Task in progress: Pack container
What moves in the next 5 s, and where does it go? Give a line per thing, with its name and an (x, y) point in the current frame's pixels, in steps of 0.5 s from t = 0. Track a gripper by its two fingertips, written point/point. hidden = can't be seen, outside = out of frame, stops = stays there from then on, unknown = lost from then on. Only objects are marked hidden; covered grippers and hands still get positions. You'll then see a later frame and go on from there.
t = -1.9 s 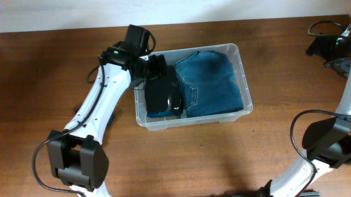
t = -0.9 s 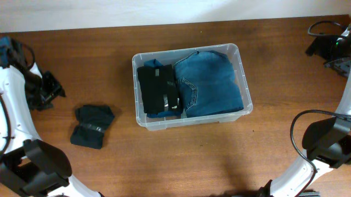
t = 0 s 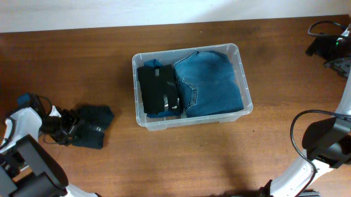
small black taped cloth bundle: (92, 126) (92, 126) (92, 126) (94, 126) (100, 115) (105, 80) (141, 68) (171, 77) (190, 73) (205, 74) (205, 77)
robot's left gripper: (80, 135)/(88, 121) (72, 127)/(82, 112) (78, 120)/(94, 111) (80, 121)/(94, 115) (101, 111)/(102, 110) (90, 66)/(91, 65) (142, 60)/(143, 58) (159, 71)/(161, 69) (173, 56)/(174, 55) (191, 70)/(202, 60) (187, 65)/(208, 52)

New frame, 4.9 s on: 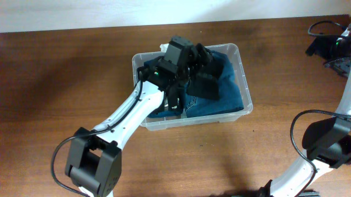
robot's left gripper: (191, 67)/(210, 51) (143, 54)/(172, 54) (88, 97)/(123, 107) (59, 110)/(97, 113) (74, 106)/(107, 108) (86, 124)/(117, 125) (85, 127)/(116, 128) stops
robot's right gripper: (309, 55)/(335, 71) (309, 55)/(335, 71) (309, 55)/(335, 71) (309, 55)/(335, 71) (309, 55)/(335, 71) (309, 55)/(335, 71) (309, 55)/(335, 71) (309, 55)/(335, 71) (308, 54)/(334, 71) (246, 42)/(278, 48) (246, 72)/(282, 72)

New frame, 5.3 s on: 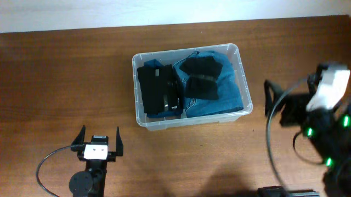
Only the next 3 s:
robot's right gripper: (266, 82)/(302, 79) (248, 107)/(283, 96) (240, 118)/(271, 108) (236, 122)/(264, 114) stops

